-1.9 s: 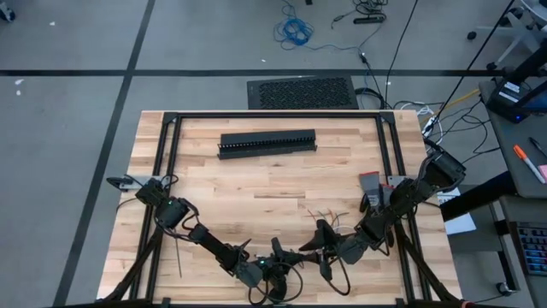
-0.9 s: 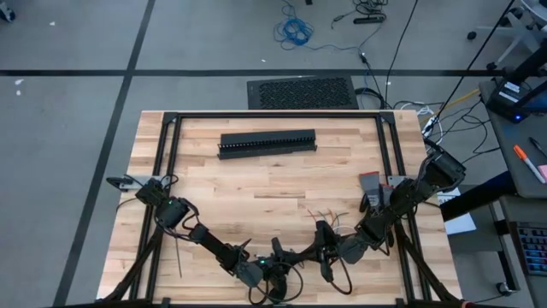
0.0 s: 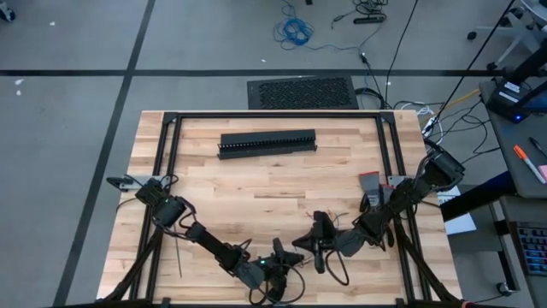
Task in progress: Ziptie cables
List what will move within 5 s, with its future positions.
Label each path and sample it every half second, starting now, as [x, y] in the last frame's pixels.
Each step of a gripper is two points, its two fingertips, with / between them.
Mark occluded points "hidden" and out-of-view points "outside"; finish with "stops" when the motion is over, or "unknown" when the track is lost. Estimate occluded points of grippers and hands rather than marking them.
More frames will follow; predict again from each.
robot's left gripper: [303, 258]/[303, 258] [300, 250]/[300, 254] [289, 244]/[291, 251] [288, 247]/[291, 256] [292, 244]/[297, 254] [299, 248]/[302, 258] [293, 254]/[295, 262] [291, 242]/[295, 249] [296, 246]/[299, 253] [293, 243]/[295, 250] [300, 250]/[302, 257]

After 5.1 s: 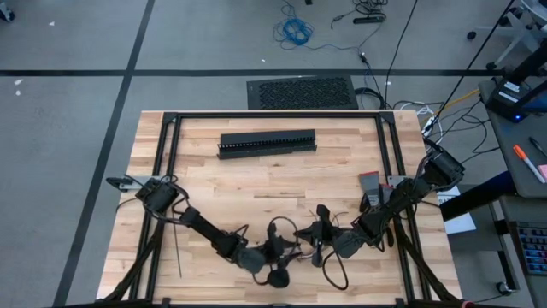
black zip tie: [297, 247] [296, 247] [295, 248] [293, 248] [290, 246] [288, 243] [287, 240] [285, 234] stops
robot's left gripper: [301, 248]/[303, 255] [298, 251]/[300, 259] [285, 241]/[288, 248] [290, 238]/[292, 245] stops

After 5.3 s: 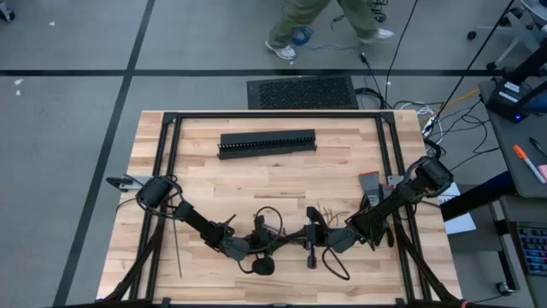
black zip tie: [285, 234] [285, 234] [285, 235] [287, 234] [291, 232] [296, 228] [297, 228] [297, 222] [298, 217] stops
robot's left gripper: [290, 242]/[290, 242] [289, 243]/[289, 244] [288, 244]/[288, 245] [287, 243]/[287, 244] [287, 243]/[287, 244] [287, 243]/[287, 244] [290, 243]/[290, 244] [292, 243]/[293, 247] [279, 225]/[284, 236] [276, 229]/[279, 240] [275, 227]/[274, 237]
robot's right gripper: [285, 237]/[285, 236] [285, 232]/[285, 232] [284, 230]/[284, 230] [289, 226]/[289, 226] [296, 224]/[296, 224] [302, 218]/[302, 218] [302, 220]/[302, 220] [303, 235]/[303, 228] [314, 248]/[313, 239] [313, 258]/[313, 255] [309, 266]/[309, 264]

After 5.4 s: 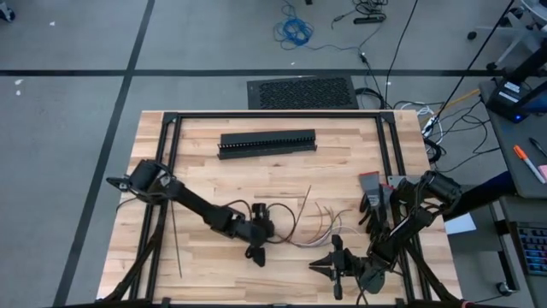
multicolored wire bundle: [308, 236] [298, 214] [286, 215] [283, 219] [280, 223] [283, 225] [287, 228] stops
black zip tie: [300, 215] [278, 188] [257, 196] [261, 199] [264, 202] [265, 210] [267, 217] stops
robot's left gripper: [272, 227]/[272, 231] [253, 212]/[254, 214] [244, 222]/[244, 224] [245, 218]/[247, 226] [236, 213]/[239, 221] [222, 204]/[226, 212] [219, 199]/[224, 206] [224, 174]/[229, 181] [228, 168]/[232, 175] [225, 151]/[227, 158] [225, 149]/[227, 156]
robot's right gripper: [309, 266]/[309, 264] [309, 266]/[309, 264] [308, 265]/[308, 263] [289, 227]/[290, 227] [281, 197]/[281, 197] [291, 203]/[291, 203] [301, 223]/[301, 223] [299, 173]/[301, 168] [307, 167]/[309, 157] [308, 170]/[309, 161] [307, 165]/[308, 155]

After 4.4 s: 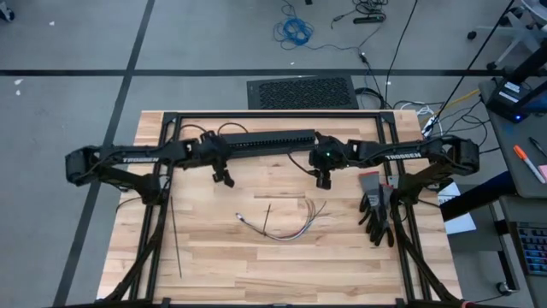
black slotted cable duct: [268, 148] [268, 148] [269, 147] [269, 145] [269, 143] [270, 143] [271, 156] [274, 176] [276, 185] stops
robot's left gripper: [226, 153]/[228, 160] [225, 150]/[227, 157] [226, 150]/[228, 156] [229, 153]/[229, 156] [228, 153]/[229, 156] [228, 153]/[229, 156] [232, 162]/[232, 164] [230, 191]/[231, 193] [234, 195]/[235, 198] [234, 189]/[235, 195] [240, 219]/[240, 226]
robot's right gripper: [308, 171]/[310, 161] [309, 168]/[310, 159] [304, 154]/[305, 145] [304, 150]/[306, 142] [304, 145]/[306, 137] [305, 146]/[306, 140] [311, 157]/[311, 156] [312, 187]/[312, 187] [316, 193]/[317, 189] [316, 203]/[317, 194] [315, 221]/[314, 210]

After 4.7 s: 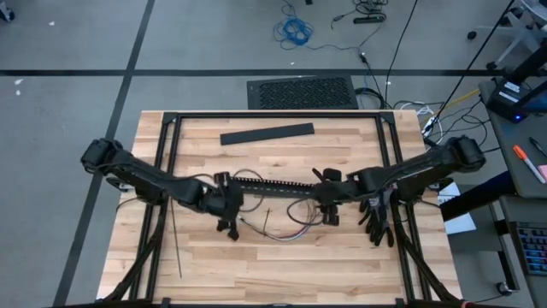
multicolored wire bundle: [287, 228] [287, 228] [287, 228] [287, 228] [288, 229] [288, 228] [287, 225] [286, 224] [283, 221] [279, 214] [276, 201]
robot's left gripper: [237, 195]/[238, 202] [239, 223]/[238, 230] [244, 213]/[243, 223] [244, 219]/[243, 223] [246, 224]/[246, 224] [249, 220]/[249, 220] [249, 212]/[249, 213] [246, 207]/[246, 207] [239, 206]/[239, 206] [231, 201]/[231, 201] [227, 197]/[227, 197]
robot's right gripper: [315, 207]/[316, 197] [310, 229]/[309, 218] [311, 239]/[310, 229] [312, 240]/[311, 229] [313, 239]/[312, 229] [304, 240]/[301, 228] [286, 243]/[283, 228] [276, 236]/[276, 226] [279, 228]/[279, 228] [291, 219]/[291, 219] [300, 207]/[300, 207]

